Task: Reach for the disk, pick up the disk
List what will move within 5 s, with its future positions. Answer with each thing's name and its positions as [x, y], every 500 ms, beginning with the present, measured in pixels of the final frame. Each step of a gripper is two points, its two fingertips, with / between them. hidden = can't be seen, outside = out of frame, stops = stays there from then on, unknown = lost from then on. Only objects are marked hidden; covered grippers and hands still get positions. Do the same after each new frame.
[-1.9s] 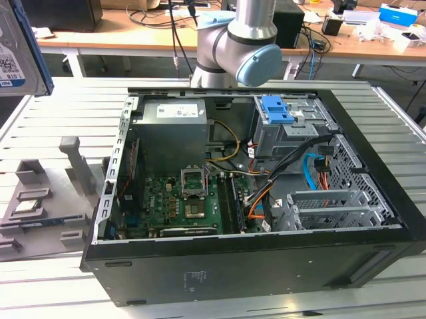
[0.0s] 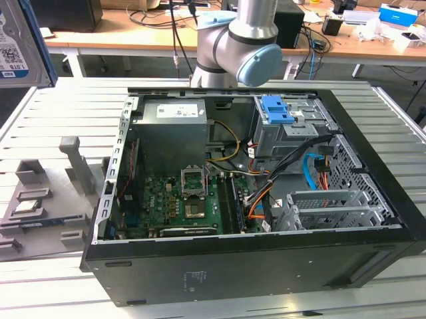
hard disk in blue caddy: [0, 33] [8, 33] [18, 33] [30, 33] [42, 34] [64, 34] [85, 35] [104, 35] [116, 35] [129, 36] [144, 36]
gripper: outside outside [1, 43]/outside [13, 42]/[8, 51] [28, 41]/[24, 50] [44, 39]/[41, 48] [65, 38]/[62, 46] [86, 36]/[84, 45] [98, 35]/[97, 44] [111, 34]/[110, 43] [122, 34]/[122, 42]

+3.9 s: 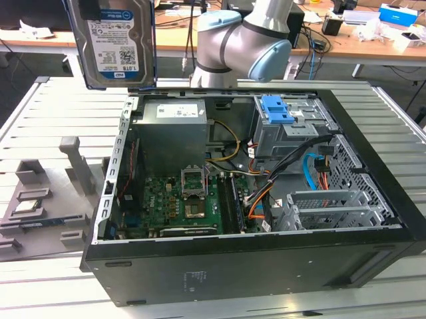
hard disk in blue caddy: [113, 35] [126, 36] [141, 36] [157, 37] [172, 37] [186, 37] [201, 38] [214, 38] [220, 38] stops
gripper: [96, 35]/[95, 44] [107, 35]/[106, 43] [119, 34]/[119, 42] [135, 33]/[136, 41] [151, 32]/[153, 40] [166, 31]/[168, 39] [181, 29]/[183, 37] [195, 28]/[198, 36] [202, 28]/[205, 36] stops

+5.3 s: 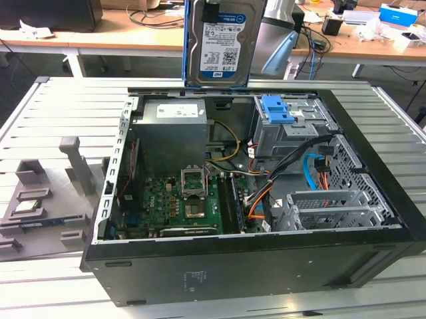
hard disk in blue caddy: [222, 37] [222, 37] [223, 39] [223, 42] [224, 47] [225, 52] [226, 56] [227, 60] [229, 65] [230, 70] [231, 75]
gripper: [202, 27]/[206, 35] [202, 27]/[206, 35] [202, 28]/[206, 36] [203, 31]/[207, 40] [204, 35]/[208, 45] [205, 40]/[209, 50] [206, 44]/[210, 55] [207, 48]/[211, 59] [208, 54]/[212, 65] [209, 59]/[214, 70] [210, 64]/[215, 76]

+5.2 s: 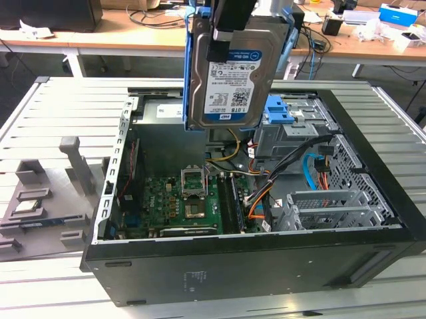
hard disk in blue caddy: [232, 76] [233, 82] [235, 87] [236, 91] [237, 96] [238, 101] [240, 107] [242, 113] [243, 119] [245, 125] [247, 131]
gripper: [210, 65]/[215, 78] [211, 69]/[216, 82] [212, 75]/[218, 88] [213, 78]/[218, 92] [214, 83]/[220, 97] [215, 88]/[221, 103] [217, 94]/[223, 110] [218, 100]/[224, 117] [219, 104]/[225, 122] [220, 111]/[227, 129] [222, 117]/[228, 136]

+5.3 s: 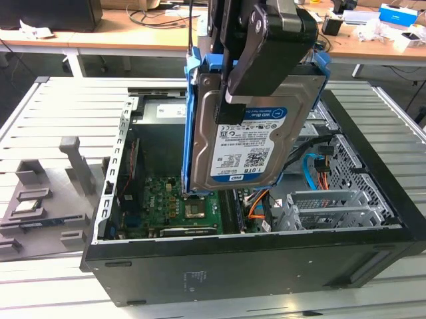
hard disk in blue caddy: [248, 135] [249, 141] [251, 146] [253, 152] [256, 157] [264, 158] [273, 159] [281, 160] [289, 161] [298, 162] [307, 162]
gripper: [222, 119]/[229, 139] [223, 125]/[231, 145] [225, 134]/[233, 155] [226, 138]/[234, 160] [229, 138]/[236, 160] [236, 139]/[244, 161] [246, 140]/[254, 162] [255, 140]/[263, 161] [265, 140]/[274, 161] [275, 140]/[285, 161] [283, 140]/[293, 161]

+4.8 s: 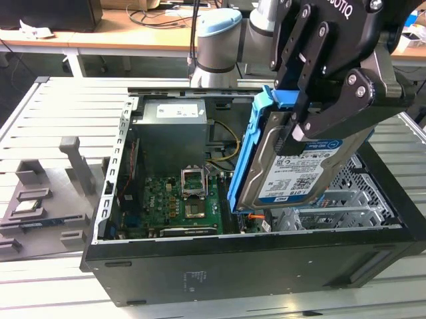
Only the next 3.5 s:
hard disk in blue caddy: [303, 162] [313, 163] [322, 163] [328, 164] [333, 165] [340, 166] [346, 167] [352, 167]
gripper: [279, 140]/[289, 161] [287, 140]/[297, 161] [298, 140]/[309, 160] [304, 139]/[316, 160] [311, 141]/[322, 162] [319, 144]/[331, 164] [329, 142]/[342, 161] [335, 142]/[347, 160]

